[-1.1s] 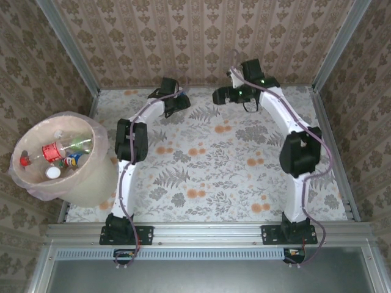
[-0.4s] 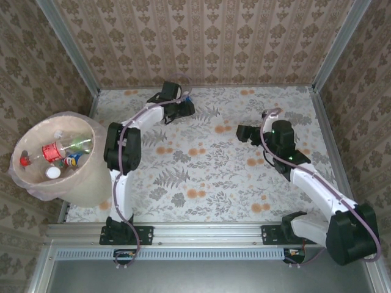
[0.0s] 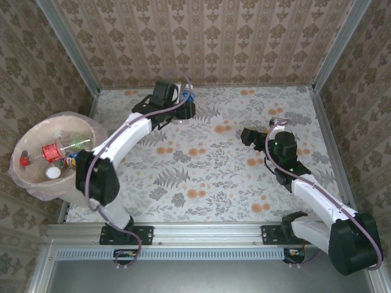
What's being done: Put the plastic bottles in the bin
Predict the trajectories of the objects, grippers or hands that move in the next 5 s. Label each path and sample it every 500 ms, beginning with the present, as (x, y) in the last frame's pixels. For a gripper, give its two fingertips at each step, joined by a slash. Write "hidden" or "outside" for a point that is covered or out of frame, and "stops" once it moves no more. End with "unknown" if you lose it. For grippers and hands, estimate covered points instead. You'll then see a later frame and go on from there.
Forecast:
clear bottle with blue label: (184, 104) (149, 106) (71, 108) (48, 128) (50, 128) (63, 131) hidden hidden (61, 134) (68, 142) (68, 142)
robot's left gripper: (179, 110)/(192, 110) (142, 111)/(158, 112) (68, 115)/(89, 111) (37, 136)/(54, 124) (50, 135)/(63, 116) (52, 111)/(68, 88) (54, 130)/(68, 107) (51, 124)/(69, 101) (73, 101)/(89, 82) (59, 108)/(75, 87) (132, 86)/(157, 86)
robot's right gripper: (245, 128)/(264, 131) (246, 127)/(264, 130) (244, 128)/(263, 131) (239, 113)/(258, 113) (236, 111)/(254, 110) (233, 113)/(252, 112) (233, 114)/(251, 112) (230, 113)/(248, 112) (227, 113)/(246, 111) (229, 112)/(248, 110) (260, 116)/(282, 120)

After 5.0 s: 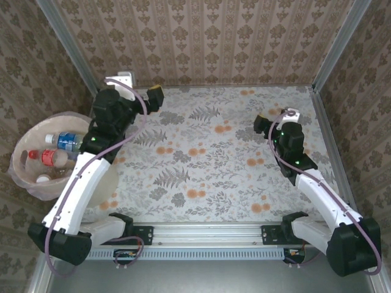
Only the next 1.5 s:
robot's left gripper: (132, 86)/(157, 87) (123, 123)/(146, 122) (120, 143)/(140, 142) (119, 136)/(140, 137)
robot's right gripper: (261, 116)/(283, 121) (281, 137)/(303, 145) (267, 133)/(287, 136) (261, 137)/(281, 137)

